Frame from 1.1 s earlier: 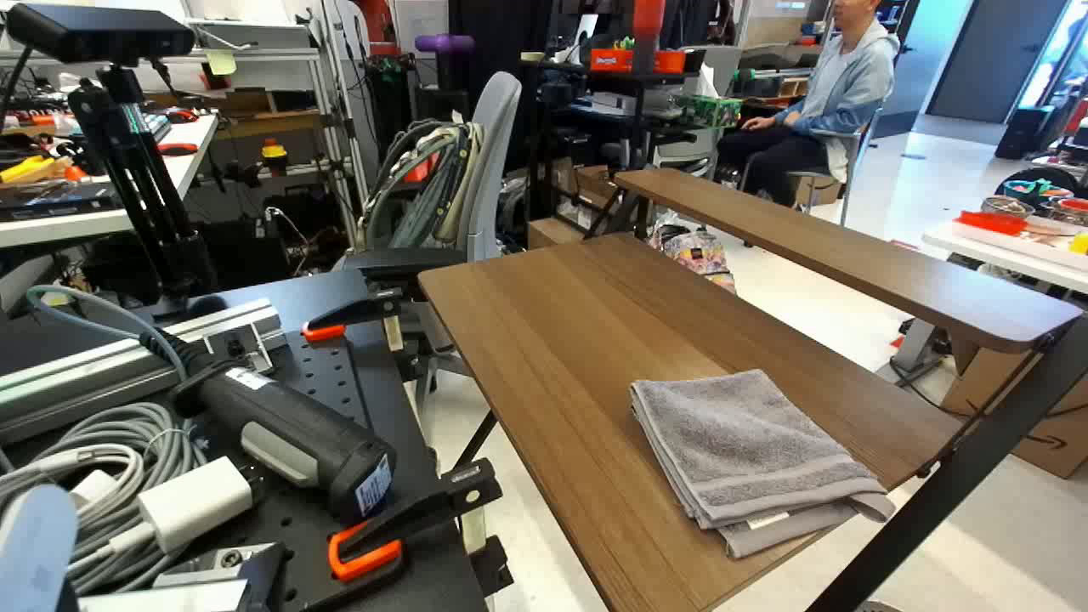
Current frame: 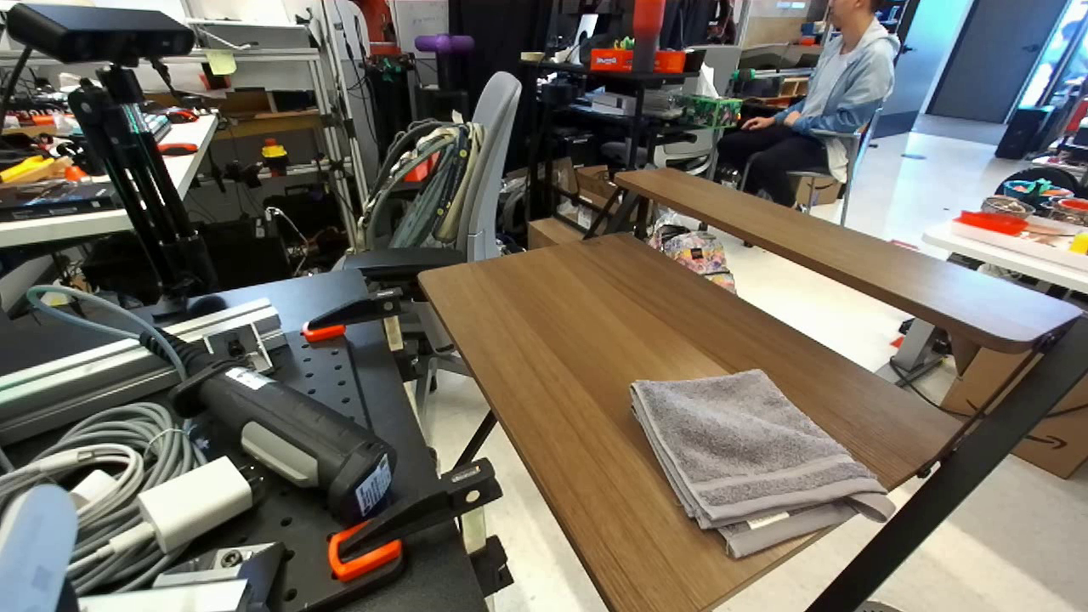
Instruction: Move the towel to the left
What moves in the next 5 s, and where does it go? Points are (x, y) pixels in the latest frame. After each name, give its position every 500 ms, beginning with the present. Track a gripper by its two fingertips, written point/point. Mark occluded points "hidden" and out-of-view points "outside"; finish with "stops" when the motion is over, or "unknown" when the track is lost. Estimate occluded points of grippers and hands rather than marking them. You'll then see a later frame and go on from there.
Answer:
folded gray towel: (750, 456) (750, 456) (750, 456) (750, 456) (750, 456) (750, 456) (747, 452) (722, 426) (684, 385) (647, 343) (611, 310)
black robot gripper: outside outside outside (684, 295)/(689, 267) (714, 380)/(718, 341) (730, 431)/(732, 385) (710, 439)/(715, 393) (678, 412)/(688, 372) (647, 376)/(656, 341) (617, 340)/(624, 311) (586, 308)/(592, 284)

